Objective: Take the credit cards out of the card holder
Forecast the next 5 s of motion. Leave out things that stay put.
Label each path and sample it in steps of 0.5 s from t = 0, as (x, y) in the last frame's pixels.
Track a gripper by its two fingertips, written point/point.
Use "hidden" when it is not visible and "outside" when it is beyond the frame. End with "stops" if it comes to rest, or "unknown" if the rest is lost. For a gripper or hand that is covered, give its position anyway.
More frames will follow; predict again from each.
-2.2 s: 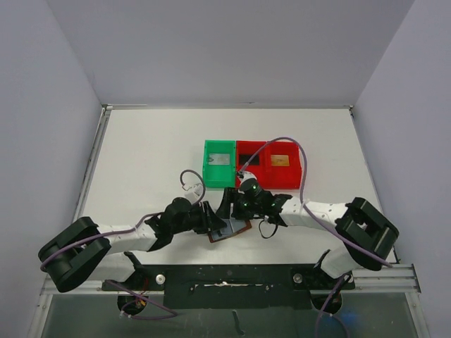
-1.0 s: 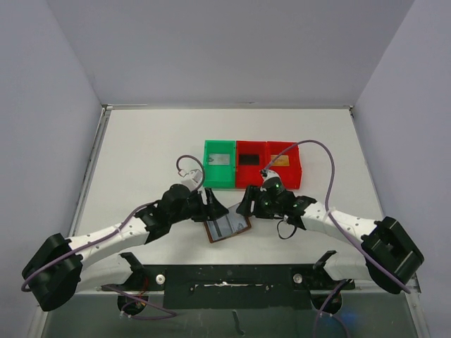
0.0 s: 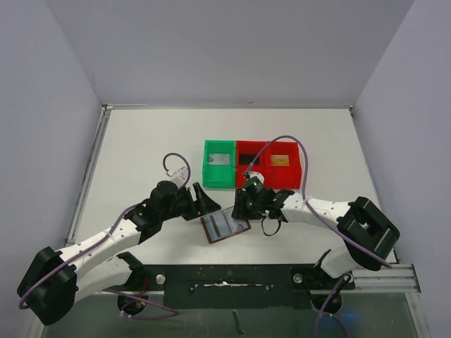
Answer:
brown card holder: (225, 223) (221, 224) (217, 224) (212, 224) (210, 224) stops
silver credit card: (235, 220) (231, 221) (227, 222) (223, 225) (220, 225) stops
grey card with dark stripe: (214, 227) (209, 228) (205, 226) (201, 224) (198, 224) (197, 224) stops
left gripper: (208, 215)/(221, 208) (212, 220)/(225, 214) (212, 225)/(225, 218) (214, 225)/(226, 218) (212, 225)/(224, 219) (210, 225)/(223, 218) (210, 225)/(223, 218) (209, 224)/(221, 218) (210, 223)/(219, 218) (210, 224)/(217, 219) (209, 226)/(213, 223)
right gripper: (232, 215)/(240, 219) (231, 216)/(238, 222) (228, 220)/(235, 226) (228, 223)/(235, 228) (233, 221)/(239, 225) (225, 216)/(233, 222) (224, 222)/(230, 226) stops

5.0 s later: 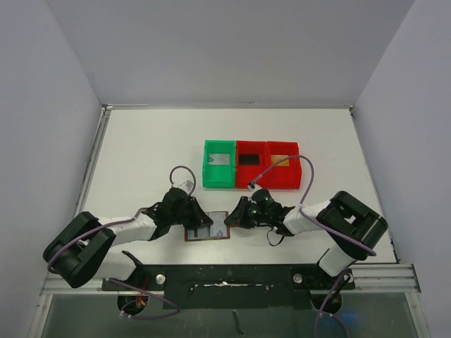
brown card holder: (207, 226) (207, 228) (209, 233) (209, 233) (209, 233) (209, 233) (209, 233) (209, 233) (210, 232) (213, 230) (217, 227)
silver credit card: (218, 225) (217, 226) (219, 228) (218, 228) (216, 230) (213, 231) (212, 231) (211, 231) (208, 232) (205, 229) (203, 226)
grey card with dark stripe: (196, 227) (196, 230) (199, 239) (199, 239) (199, 239) (199, 239) (199, 239) (199, 239) (200, 237) (203, 233) (205, 229)
left gripper: (209, 226)/(214, 223) (208, 227)/(212, 224) (209, 231)/(213, 228) (208, 231)/(212, 228) (205, 232)/(209, 230) (202, 233)/(206, 231) (200, 234)/(204, 231) (201, 233)/(205, 230) (201, 232)/(207, 228) (199, 229)/(204, 226) (196, 226)/(200, 224)
right gripper: (224, 222)/(230, 226) (223, 221)/(229, 225) (223, 221)/(229, 225) (223, 221)/(229, 225) (223, 221)/(229, 225) (223, 221)/(228, 225) (219, 222)/(225, 225) (212, 224)/(219, 227) (214, 223)/(220, 226) (218, 222)/(225, 225) (223, 221)/(229, 224)

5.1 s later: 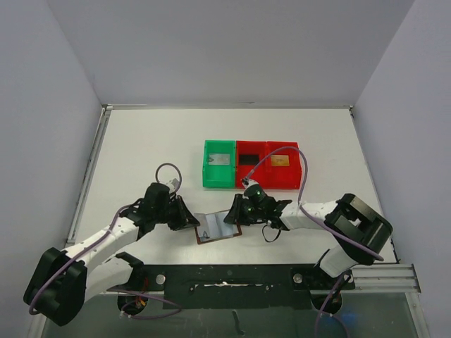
silver credit card: (202, 226) (199, 223) (196, 220) (193, 216) (193, 216) (200, 213) (212, 198) (218, 192) (224, 190) (223, 194) (222, 195)
left gripper: (196, 226)/(200, 224) (194, 223)/(198, 221) (192, 221)/(196, 218) (190, 218)/(194, 216) (190, 218)/(194, 215) (195, 214)/(198, 211) (206, 201)/(209, 198) (213, 194)/(215, 192) (217, 192)/(220, 190) (216, 196)/(219, 194) (215, 196)/(218, 194)
right gripper: (223, 220)/(230, 224) (221, 219)/(227, 222) (219, 217)/(225, 220) (216, 215)/(223, 218) (220, 221)/(226, 224) (221, 209)/(233, 215) (236, 187)/(250, 198) (240, 185)/(255, 192) (232, 187)/(244, 191) (224, 191)/(229, 194) (224, 195)/(227, 198)

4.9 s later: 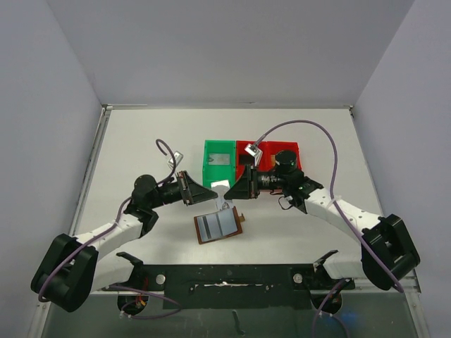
silver credit card: (222, 195) (223, 189) (230, 161) (220, 156) hidden hidden hidden hidden hidden hidden (223, 157)
left gripper: (216, 196)/(218, 194) (209, 192)/(213, 188) (173, 188)/(182, 176) (161, 186)/(164, 174) (156, 185)/(157, 172) (154, 184)/(154, 171) (154, 185)/(154, 171) (155, 185)/(155, 172) (156, 185)/(156, 172) stops
right gripper: (224, 195)/(228, 199) (225, 190)/(228, 192) (230, 164)/(233, 167) (217, 154)/(220, 157) (212, 156)/(215, 159) (211, 161)/(214, 163) (210, 161)/(214, 164) (208, 161)/(214, 165) (206, 159)/(216, 165) (208, 151)/(221, 160) (212, 142)/(225, 154)

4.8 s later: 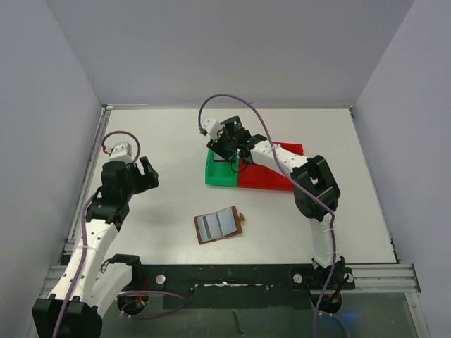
left gripper: (157, 186)/(158, 173) (158, 187)/(160, 174) (162, 187)/(166, 176) (162, 187)/(165, 176) (161, 187)/(163, 176) (161, 187)/(162, 176) (161, 187)/(162, 176) (162, 188)/(164, 177) (171, 199)/(180, 190) (183, 212)/(196, 205) (192, 220)/(204, 214)
right gripper: (207, 145)/(222, 156) (221, 138)/(231, 150) (229, 159)/(238, 165) (222, 157)/(231, 160) (217, 160)/(225, 163) (215, 159)/(223, 163) (213, 159)/(223, 161) (212, 170)/(222, 173) (212, 197)/(222, 198) (210, 218)/(220, 218) (212, 225)/(220, 226)

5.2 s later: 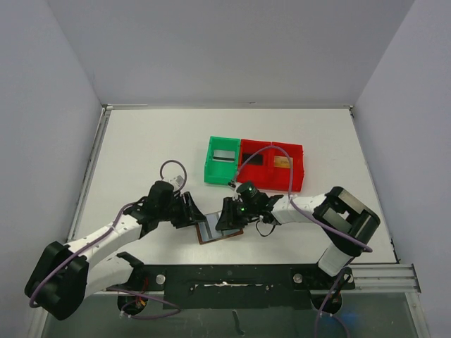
grey card with dark stripe: (210, 227) (213, 226) (215, 224) (218, 223) (221, 222) stops
left gripper: (197, 224)/(206, 218) (202, 230)/(209, 227) (202, 228)/(206, 225) (201, 226)/(205, 223) (202, 224)/(206, 221) (206, 218)/(213, 214) (209, 219)/(217, 215) (209, 224)/(214, 221) stops
right gripper: (216, 228)/(222, 230) (218, 225)/(223, 228) (220, 225)/(224, 227) (223, 223)/(227, 226) (226, 222)/(230, 225) (226, 220)/(230, 223) (225, 217)/(230, 220) (224, 217)/(229, 220) (227, 220)/(232, 223) (224, 218)/(230, 222) (221, 218)/(228, 222)

